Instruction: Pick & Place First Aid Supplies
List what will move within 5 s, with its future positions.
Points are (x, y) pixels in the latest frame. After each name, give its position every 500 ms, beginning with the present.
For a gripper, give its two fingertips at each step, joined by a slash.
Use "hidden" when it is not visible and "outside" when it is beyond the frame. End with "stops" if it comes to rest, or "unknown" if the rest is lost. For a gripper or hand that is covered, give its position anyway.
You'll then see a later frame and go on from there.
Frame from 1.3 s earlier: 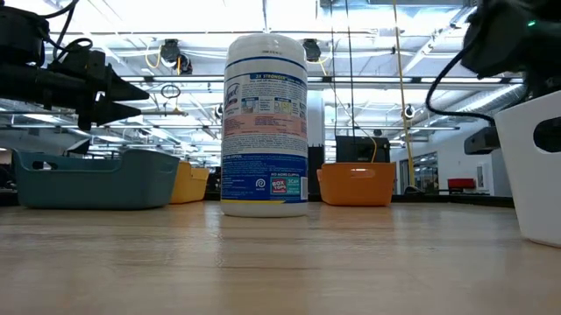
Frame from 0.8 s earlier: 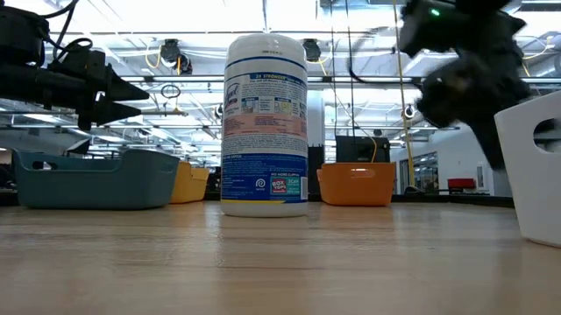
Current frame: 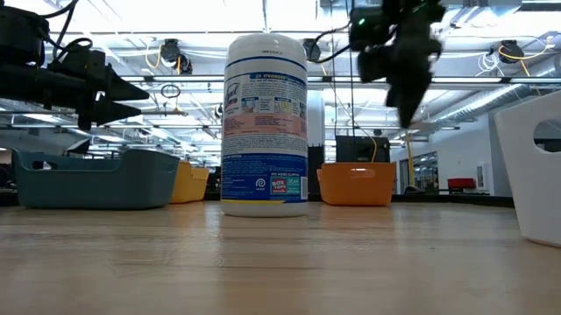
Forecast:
robot's right gripper: (408, 123)/(408, 123) (362, 144)/(362, 144) (349, 161)/(349, 161) (353, 171)/(353, 171) (358, 149)/(367, 146) (378, 129)/(403, 129) (446, 122)/(481, 118) (537, 111)/outside outside outside outside

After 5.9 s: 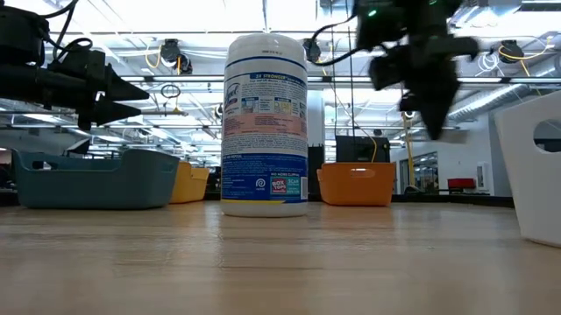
orange plastic basket: (357, 184) (357, 184) (357, 184) (357, 184) (357, 184) (357, 184) (377, 183) (404, 183) (397, 183) (390, 184) (386, 184)
small flat first aid packet: (449, 136) (381, 142) (360, 157) hidden hidden hidden hidden hidden hidden hidden hidden
robot's right gripper: (441, 134)/(441, 134) (376, 140)/(376, 140) (359, 155)/(359, 155) (351, 182)/(351, 182) (356, 181)/(356, 181) (348, 157)/(359, 156) (376, 156)/(392, 157) (420, 140)/(419, 135) (424, 116)/(414, 119) (470, 62)/(442, 79) (426, 48)/(420, 56)

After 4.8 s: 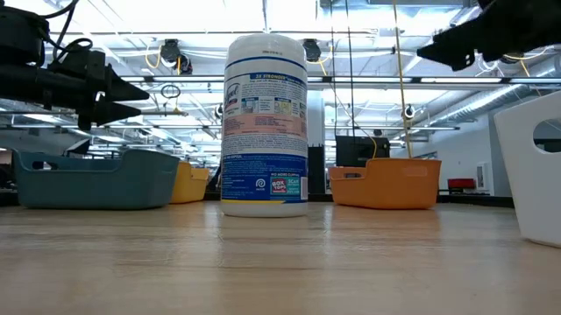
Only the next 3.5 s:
robot's right gripper: (434, 36)/(419, 48) (425, 72)/(425, 78) (425, 77)/(435, 82) (427, 108)/(439, 110) stops

